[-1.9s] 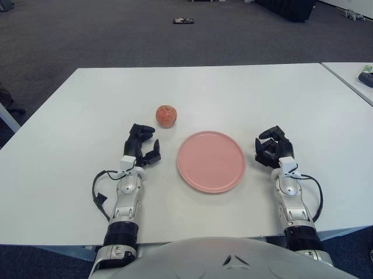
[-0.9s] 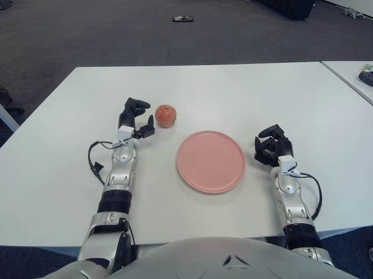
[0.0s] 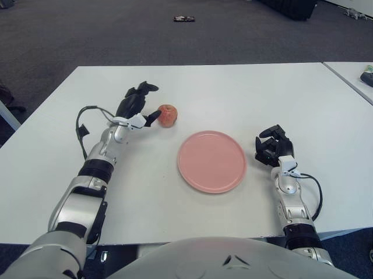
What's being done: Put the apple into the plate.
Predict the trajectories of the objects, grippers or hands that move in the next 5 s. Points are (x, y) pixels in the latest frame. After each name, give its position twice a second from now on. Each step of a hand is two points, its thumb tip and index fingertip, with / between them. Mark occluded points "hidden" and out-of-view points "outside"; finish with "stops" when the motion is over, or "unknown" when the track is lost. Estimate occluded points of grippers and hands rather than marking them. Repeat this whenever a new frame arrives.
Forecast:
left robot hand: (160, 111)/(158, 88) (165, 117)/(168, 87) (170, 122)/(177, 88) (175, 126)/(185, 94) (178, 128)/(184, 98) (179, 127)/(183, 99) (178, 127)/(182, 101) (172, 126)/(177, 109) (170, 125)/(177, 112) (168, 125)/(178, 115) (167, 124)/(177, 115)

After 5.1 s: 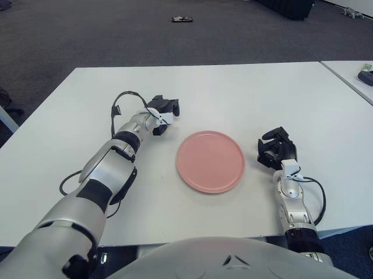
red apple: (164, 115) (164, 115) (164, 105) (168, 87) (177, 91) (192, 121) (198, 146) (203, 147) (206, 147) stops
pink plate: (211, 162) (211, 162) (211, 162) (211, 162) (211, 162) (211, 162) (212, 161) (215, 159) (217, 158) stops
left robot hand: (167, 124)/(177, 115) (167, 125)/(177, 115) (167, 116)/(178, 105) (170, 95)/(182, 84) (177, 102)/(192, 91) (189, 133)/(206, 127) (192, 156)/(210, 156) (196, 157)/(213, 160) (199, 157)/(215, 161) (201, 156)/(217, 159) (203, 161)/(218, 159)

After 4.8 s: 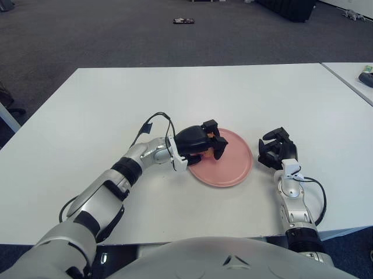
red apple: (206, 146) (206, 151) (216, 154) (223, 149) (217, 151) (212, 152) (212, 151) (214, 147) (216, 148) stops
left robot hand: (201, 158)/(217, 159) (205, 165)/(221, 159) (197, 156)/(217, 117) (194, 144)/(202, 92) (174, 130)/(175, 97) (153, 116)/(148, 102) (146, 115)/(141, 109) (149, 124)/(147, 119) (153, 126)/(153, 121) (157, 128)/(158, 123) (159, 129)/(159, 124)

